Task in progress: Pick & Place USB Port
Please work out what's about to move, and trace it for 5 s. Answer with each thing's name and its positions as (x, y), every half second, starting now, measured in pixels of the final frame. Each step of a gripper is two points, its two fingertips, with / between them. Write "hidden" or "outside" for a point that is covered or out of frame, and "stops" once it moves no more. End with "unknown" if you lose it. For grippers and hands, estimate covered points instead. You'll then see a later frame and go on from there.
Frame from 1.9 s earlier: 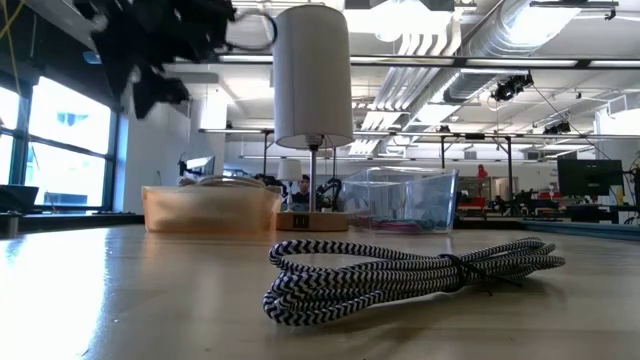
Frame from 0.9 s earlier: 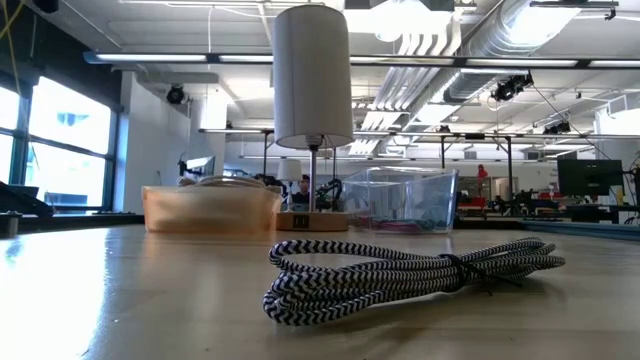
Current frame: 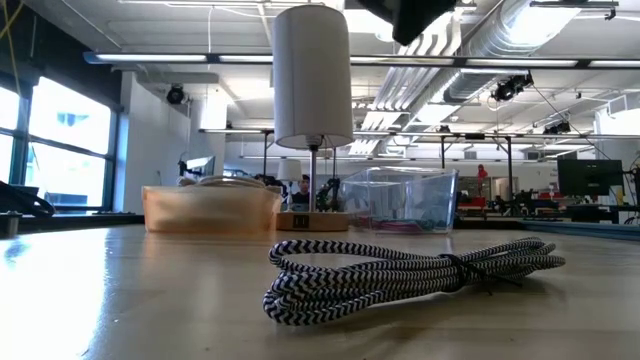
black-and-white braided USB cable: (413, 279) (413, 279) (413, 279) (413, 279) (411, 275) (414, 259) (423, 216) (418, 143) (413, 102) (409, 185) (407, 218)
robot's right gripper: outside/(405, 34) (428, 95)/(403, 115) (457, 88)/(419, 108) (487, 159)/(436, 165) (512, 274)/(458, 266) (471, 311)/(466, 309) (433, 154)/(432, 154) (422, 59)/(423, 59) (418, 92)/(419, 92) (409, 113)/(418, 113) (368, 61)/(376, 75)

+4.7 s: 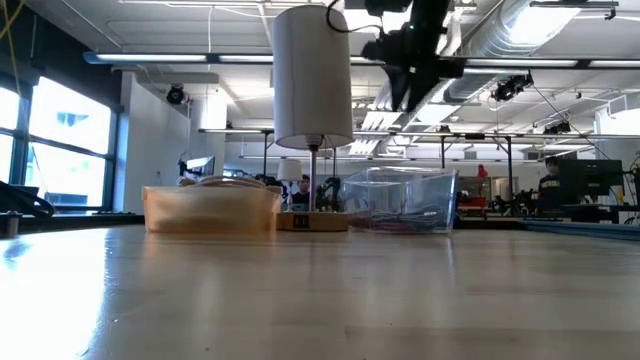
robot's left gripper: outside outside outside outside outside (137, 21)/(137, 21) (120, 31)/(120, 31) (93, 32)/(93, 32) (88, 46)/(88, 46) (105, 49)/(105, 49) (124, 63)/(124, 63)
robot's right gripper: (403, 113)/(414, 113) (368, 44)/(375, 61) (402, 34)/(403, 35) outside outside outside outside (516, 27)/(516, 27) (515, 37)/(515, 37) (504, 69)/(504, 69) (499, 78)/(499, 78)

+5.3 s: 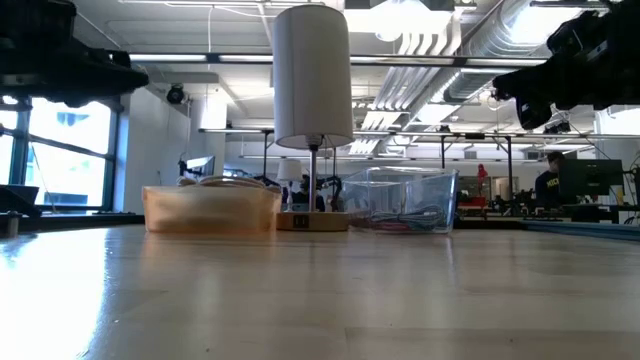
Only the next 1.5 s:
robot's left gripper: (141, 77)/(141, 77) (166, 98)/(166, 98) stops
robot's right gripper: (495, 82)/(495, 82) (486, 117)/(486, 117) (485, 119)/(485, 119) (485, 122)/(485, 122)

